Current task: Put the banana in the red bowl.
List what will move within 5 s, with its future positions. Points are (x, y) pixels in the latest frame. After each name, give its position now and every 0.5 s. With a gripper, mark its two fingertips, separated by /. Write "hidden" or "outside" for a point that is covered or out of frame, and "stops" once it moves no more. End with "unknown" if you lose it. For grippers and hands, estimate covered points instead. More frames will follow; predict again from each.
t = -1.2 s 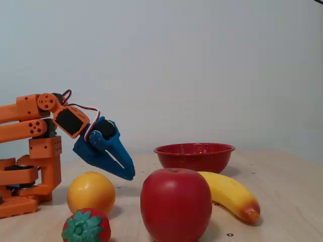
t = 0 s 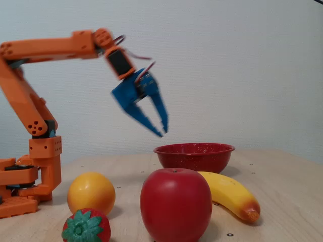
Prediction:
yellow banana: (220, 193) (220, 193) (220, 193) (221, 193) (215, 189) (201, 152) (192, 96) (181, 108) (200, 138) (210, 144) (203, 145)
blue robot gripper: (162, 137)/(167, 133) (179, 158)/(202, 153) (195, 179)/(237, 173) (201, 192)/(235, 186) (198, 190)/(227, 184) (192, 158)/(220, 146) (192, 109)/(208, 87) (180, 120)/(192, 102) (188, 148)/(204, 130) (182, 123)/(197, 109) (171, 93)/(174, 89)

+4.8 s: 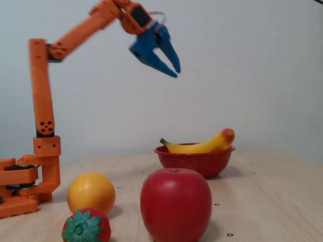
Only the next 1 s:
blue robot gripper: (177, 77)/(180, 73) (162, 118)/(165, 113) (148, 158)/(150, 153)

